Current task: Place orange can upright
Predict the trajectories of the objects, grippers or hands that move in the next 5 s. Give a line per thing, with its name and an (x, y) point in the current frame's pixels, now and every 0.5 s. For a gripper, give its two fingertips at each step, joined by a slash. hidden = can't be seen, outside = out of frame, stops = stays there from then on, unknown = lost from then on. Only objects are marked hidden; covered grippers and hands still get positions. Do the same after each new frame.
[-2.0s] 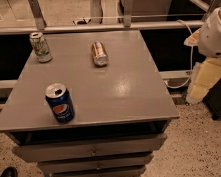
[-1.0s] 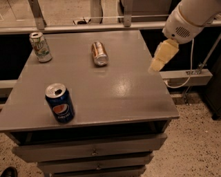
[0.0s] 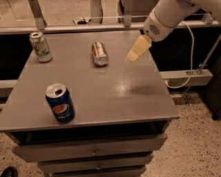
orange can: (100, 54) (100, 54) (100, 54) (100, 54) (100, 54) (100, 54) (99, 54) (104, 55) (105, 59) (99, 60) (93, 57)
robot gripper: (127, 62)/(149, 30) (108, 54)/(134, 29) (96, 49)/(126, 32) (87, 45)/(122, 35) (85, 47)/(123, 39) (86, 49)/(122, 41) (85, 51)/(121, 41) (95, 53)/(111, 46) (102, 49)/(104, 48) (103, 47)/(104, 47) (102, 44)/(104, 43)

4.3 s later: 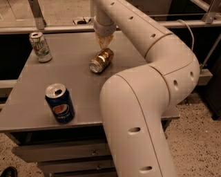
orange can: (102, 60) (95, 58) (87, 55) (73, 56) (64, 53) stops
robot gripper: (103, 48)/(105, 48) (102, 45)/(104, 44) (101, 44)/(103, 44) (87, 46)/(115, 38) (82, 45)/(119, 35) (80, 43)/(116, 32) (76, 44)/(107, 30) (73, 47)/(96, 27) (74, 51)/(86, 27) (76, 51)/(85, 27) (75, 51)/(76, 25)

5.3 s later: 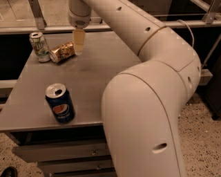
orange can: (63, 52) (63, 52) (63, 52) (63, 52) (63, 52) (63, 52) (63, 52) (63, 53) (62, 54) (62, 49) (67, 43)
robot gripper: (78, 54)/(72, 26) (82, 56)/(70, 27) (82, 55)/(69, 27) (82, 55)/(69, 27) (82, 56)/(70, 29) (82, 57)/(71, 30) (82, 60)/(71, 33) (80, 62)/(71, 37) (77, 60)/(71, 43) (76, 54)/(71, 40) (81, 48)/(76, 34)

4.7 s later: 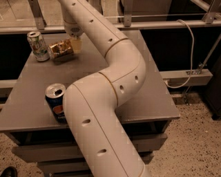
orange can: (63, 48) (69, 41) (79, 29) (89, 20) (89, 22) (96, 20) (102, 19) (107, 19) (105, 20) (109, 18) (115, 19)
robot gripper: (77, 53)/(72, 39) (83, 45)/(78, 32) (95, 33)/(88, 19) (105, 23)/(97, 10) (106, 25)/(97, 11) (111, 22)/(100, 10) (116, 19)/(103, 8) (119, 17)/(105, 8) (117, 18)/(102, 9) (120, 12)/(104, 4) (124, 12)/(107, 3)

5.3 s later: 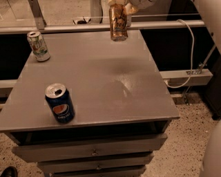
orange can: (118, 21) (118, 21) (117, 27) (115, 34) (112, 41) (112, 46) (113, 49) (114, 50) (115, 51) stops
robot gripper: (126, 13)/(110, 3) (125, 12)/(109, 2) (121, 17)/(109, 8) (117, 22)/(108, 14) (110, 28)/(105, 23) (109, 32)/(104, 33) (112, 32)/(106, 37) (114, 33)/(107, 37) (117, 34)/(109, 38) (127, 34)/(108, 40) (141, 31)/(117, 36)

